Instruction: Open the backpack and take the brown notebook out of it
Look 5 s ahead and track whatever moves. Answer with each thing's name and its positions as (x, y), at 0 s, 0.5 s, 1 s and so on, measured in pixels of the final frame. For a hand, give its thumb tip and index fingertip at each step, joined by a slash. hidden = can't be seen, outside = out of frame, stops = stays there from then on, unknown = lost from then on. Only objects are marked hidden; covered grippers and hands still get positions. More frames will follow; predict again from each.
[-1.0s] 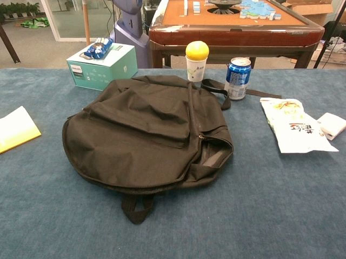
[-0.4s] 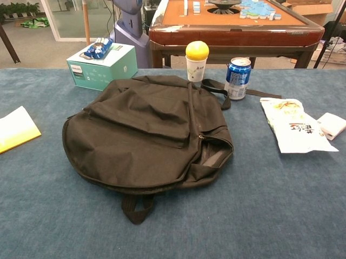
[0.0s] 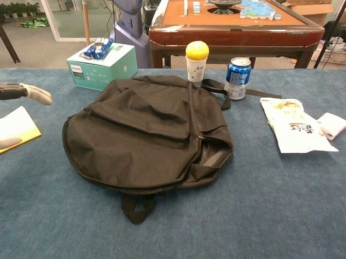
black backpack: (148, 135) (148, 135) (150, 134) (152, 134) (151, 133) (151, 126) (151, 122) (151, 120) (151, 119) (150, 119) (149, 117)
left robot hand: (21, 140)/(51, 103) (74, 156)/(110, 115) (96, 155)/(122, 130) (109, 131)/(112, 121) (122, 101)/(115, 92) (134, 77)/(123, 66) (137, 69)/(125, 58) (137, 66)/(124, 56) (135, 67)/(122, 56) (133, 67)/(120, 57) (130, 66)/(117, 56)
right robot hand: outside outside outside outside outside outside (267, 164)/(231, 133) (212, 162)/(187, 137) (197, 164)/(176, 138) (193, 166)/(172, 137) (185, 165)/(165, 135)

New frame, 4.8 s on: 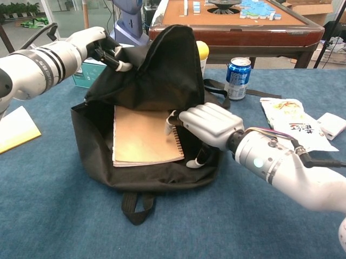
black backpack: (150, 118) (148, 117) (145, 114) (141, 113) (139, 113) (139, 112) (142, 111) (144, 123) (145, 131) stops
brown spiral notebook: (146, 135) (145, 134) (142, 133) (137, 131) (134, 129) (142, 126) (179, 100) (244, 55) (285, 57) (286, 83) (271, 94)
left robot hand: (131, 66)/(118, 56) (129, 66)/(115, 56) (124, 64)/(110, 55) (121, 64)/(107, 54) (121, 64)/(106, 54) (120, 63)/(106, 54) (119, 66)/(107, 57) (119, 77)/(119, 65) (120, 90)/(130, 63) (115, 98)/(127, 53) (98, 94)/(107, 45)
right robot hand: (187, 165)/(167, 133) (182, 165)/(162, 137) (177, 164)/(157, 135) (169, 158)/(152, 133) (164, 141)/(153, 131) (171, 115)/(162, 117) (213, 53)/(196, 64) outside outside (323, 23)/(307, 21) (291, 44)/(275, 51)

